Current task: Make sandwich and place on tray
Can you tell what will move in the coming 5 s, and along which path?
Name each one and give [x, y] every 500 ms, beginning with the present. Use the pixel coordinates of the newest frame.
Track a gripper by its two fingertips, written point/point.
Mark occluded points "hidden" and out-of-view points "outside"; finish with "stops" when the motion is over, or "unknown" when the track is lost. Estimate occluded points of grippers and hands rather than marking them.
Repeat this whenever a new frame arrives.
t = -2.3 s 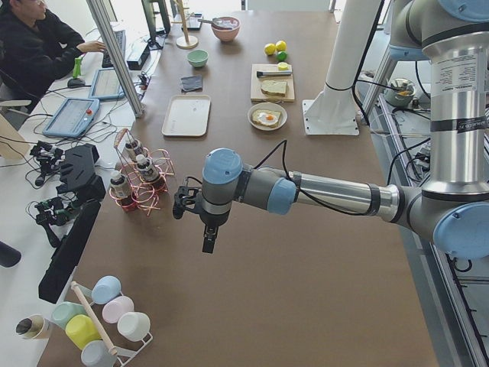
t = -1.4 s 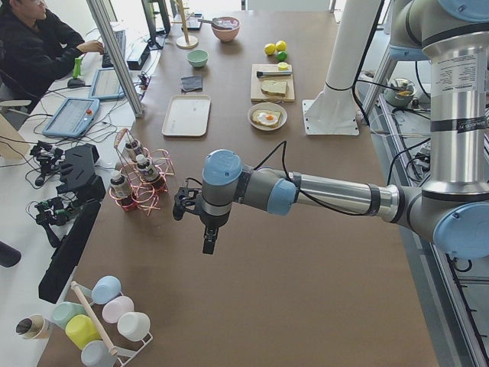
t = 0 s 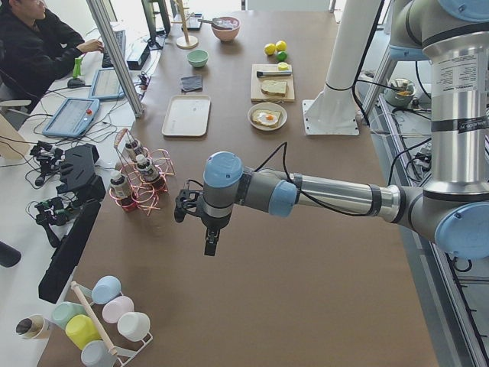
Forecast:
robot's left gripper: [210, 252]/[215, 226] [210, 252]/[214, 226] [209, 252]/[214, 225] [210, 252]/[214, 225] [210, 251]/[214, 225] [209, 251]/[214, 225] [210, 252]/[214, 225] [207, 241]/[212, 216] [206, 207]/[211, 185] [216, 176]/[219, 155] [219, 166]/[221, 147]
robot's right gripper: [244, 6]/outside [245, 6]/outside [245, 6]/outside [244, 6]/outside [244, 6]/outside [244, 6]/outside [243, 5]/outside [241, 8]/[241, 1] [238, 17]/[238, 12] [243, 36]/[243, 32] [255, 56]/[254, 52]

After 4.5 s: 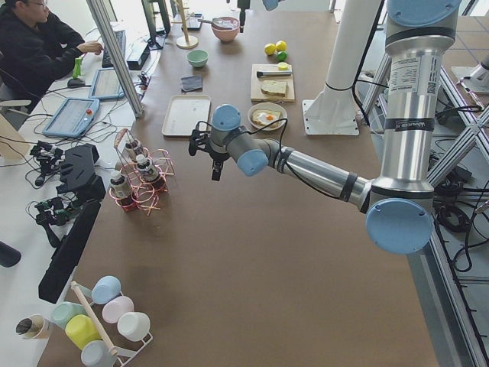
plain bread slice: [274, 87] [274, 87] [274, 87] [274, 87] [274, 87] [273, 88] [273, 89] [271, 88] [269, 87] [267, 92] [267, 105]
robot's left gripper: [215, 177]/[219, 157] [219, 166]/[220, 147] stops
robot's right gripper: [242, 34]/[242, 31] [254, 54]/[253, 50] [268, 75]/[268, 70] [274, 84]/[273, 79] [274, 86]/[273, 80] [273, 88]/[272, 84] [272, 87]/[272, 85] [270, 83]/[270, 83] [268, 77]/[268, 77] [266, 88]/[266, 88] [266, 101]/[266, 100]

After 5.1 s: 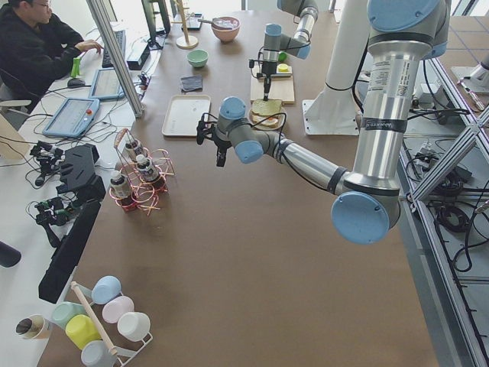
round white plate: [267, 116] [267, 116] [267, 116] [267, 116] [267, 116] [267, 116] [267, 116] [267, 116] [267, 116] [265, 112] [261, 106]
bread slice with fried egg: [266, 117] [266, 117] [266, 117] [266, 117] hidden hidden hidden hidden hidden hidden [259, 106]
robot's left gripper: [219, 165]/[220, 146] [218, 166]/[220, 147] [218, 166]/[219, 147] [222, 156]/[223, 138] [237, 141]/[236, 125] [252, 137]/[251, 121] [263, 135]/[262, 125] [265, 134]/[264, 126] [266, 133]/[265, 128] [265, 130]/[265, 130] [263, 123]/[263, 122]
robot's right gripper: [265, 102]/[265, 101] [263, 106]/[263, 106] [263, 106]/[263, 104] [258, 91]/[259, 89] [249, 74]/[251, 73] [244, 67]/[246, 66] [243, 61]/[245, 60] stops

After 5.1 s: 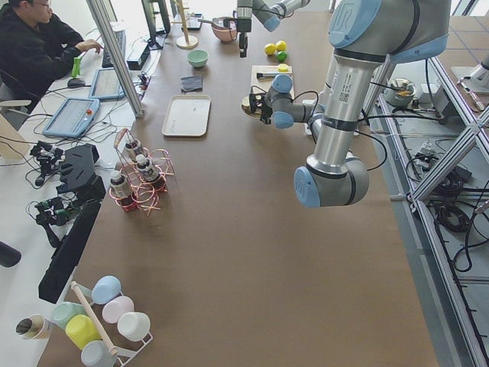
plain bread slice: [258, 102] [239, 101] [221, 101] [202, 102] [183, 103] [185, 107] stops
round white plate: [261, 106] [242, 105] [224, 104] [206, 105] [187, 106] [188, 110] stops
bread slice with fried egg: [259, 106] [241, 106] [222, 105] [204, 106] [185, 108] [187, 111] stops
robot's left gripper: [261, 121]/[261, 121] [244, 117]/[244, 116] [229, 116]/[229, 116] [215, 114]/[215, 113] [195, 119]/[195, 118] [195, 124]/[195, 123] [199, 127]/[197, 123] [194, 128]/[190, 119] [194, 127]/[188, 112] [199, 128]/[195, 111] [195, 136]/[193, 119]
robot's right gripper: [243, 59]/[245, 58] [243, 55]/[245, 55] [237, 48]/[239, 49] [233, 47]/[235, 47] [231, 47]/[234, 47] [229, 48]/[231, 48] [228, 48]/[230, 48] [228, 48]/[230, 48] [227, 47]/[229, 47] [222, 40]/[225, 40] [218, 31]/[221, 27]

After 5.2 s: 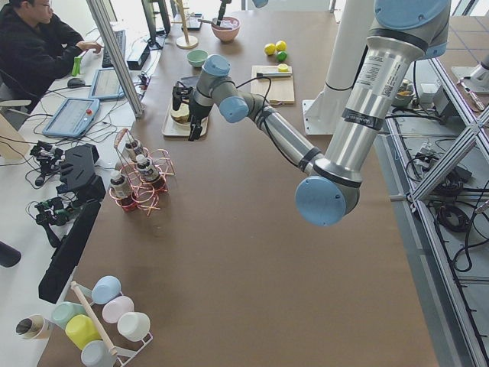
robot's left gripper: [190, 141]/[190, 123] [178, 167]/[182, 148] [175, 202]/[182, 180] [204, 229]/[210, 203] [222, 253]/[225, 225] [226, 266]/[230, 237] [221, 264]/[225, 235] [218, 262]/[222, 233] [218, 266]/[222, 238] [219, 277]/[222, 248] [213, 269]/[218, 240]
robot's right gripper: [219, 26]/[221, 19] [228, 9]/outside outside outside outside outside [248, 0]/outside outside outside stops

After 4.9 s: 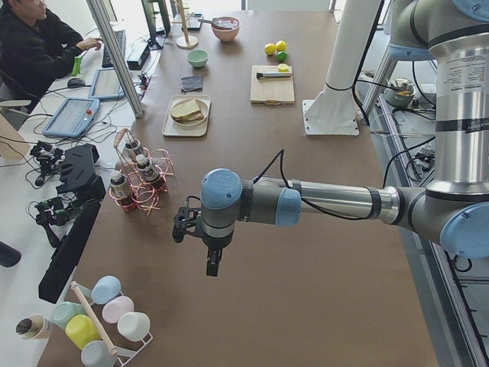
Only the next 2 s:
robot's left gripper: [213, 271]/[218, 242] [209, 260]/[215, 231] [209, 258]/[215, 230] [214, 269]/[219, 240] [217, 273]/[221, 243]

